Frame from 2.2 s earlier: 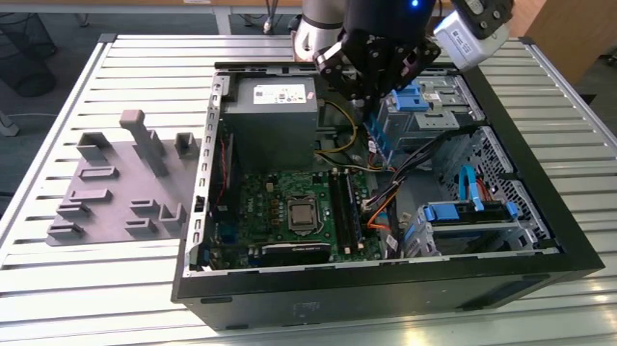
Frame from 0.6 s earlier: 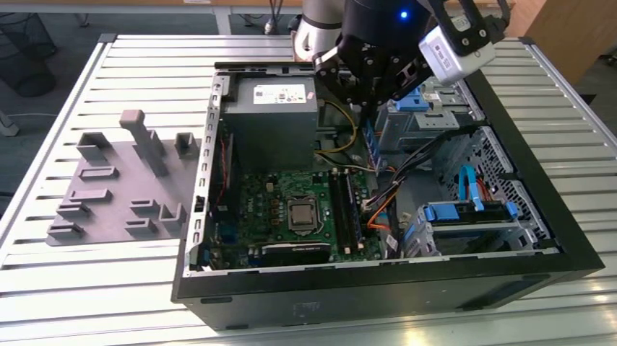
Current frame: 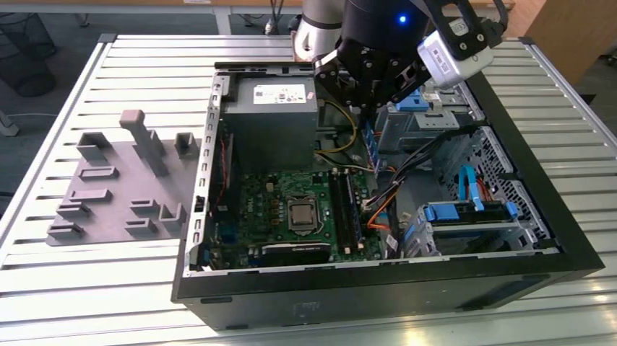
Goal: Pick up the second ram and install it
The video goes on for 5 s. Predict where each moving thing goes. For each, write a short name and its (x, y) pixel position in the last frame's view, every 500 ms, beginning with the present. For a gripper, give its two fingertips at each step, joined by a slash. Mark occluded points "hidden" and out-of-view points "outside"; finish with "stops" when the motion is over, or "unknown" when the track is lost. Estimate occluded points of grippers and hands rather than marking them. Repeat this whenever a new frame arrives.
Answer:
blue RAM stick: (370, 146) (370, 146) (370, 147) (369, 148) (367, 151) (364, 153) (362, 156) (361, 157) (360, 159) (360, 163) (359, 168)
gripper: (364, 129)/(360, 129) (364, 129)/(360, 129) (364, 129)/(360, 129) (363, 130)/(360, 130) (362, 135)/(358, 135) (358, 138)/(354, 138) (355, 141)/(352, 141) (355, 142)/(352, 142) (355, 144)/(352, 144) (354, 148)/(351, 148) (353, 151)/(350, 151)

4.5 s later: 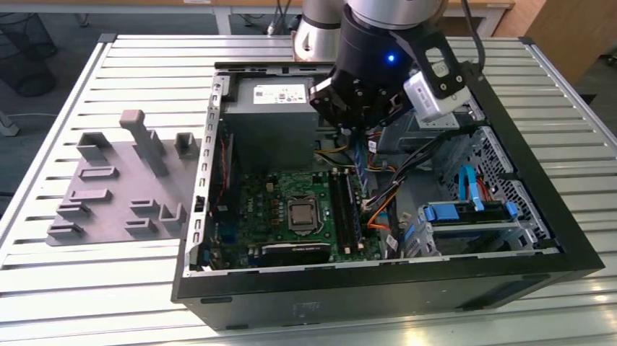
blue RAM stick: (360, 163) (359, 168) (358, 171) (357, 174) (356, 177) (355, 180) (354, 182) (353, 184) (353, 187) (353, 189) (353, 192)
gripper: (354, 148)/(351, 148) (353, 151)/(350, 151) (352, 154)/(349, 155) (351, 158)/(348, 158) (351, 160)/(348, 160) (350, 161)/(347, 161) (350, 163)/(347, 163) (349, 165)/(347, 165) (349, 167)/(346, 167) (348, 170)/(345, 170) (348, 173)/(345, 173)

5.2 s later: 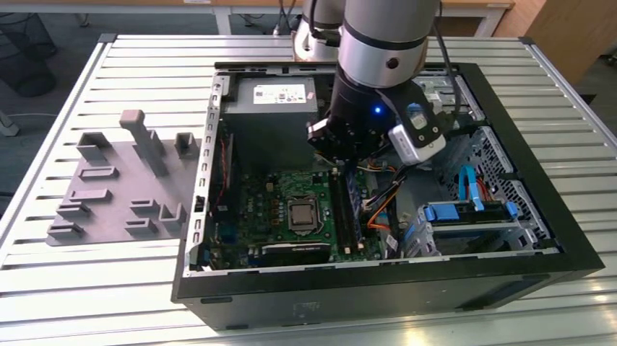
blue RAM stick: (353, 193) (351, 196) (351, 198) (350, 199) (349, 201) (348, 204) (348, 206) (347, 208) stops
gripper: (348, 174)/(345, 174) (347, 176)/(345, 176) (347, 178)/(344, 178) (346, 179)/(343, 179) (346, 180)/(343, 180) (345, 184)/(342, 184) (344, 188)/(342, 188) (342, 191)/(340, 191) (340, 193)/(338, 193) (338, 196)/(336, 196) (338, 197)/(335, 197)

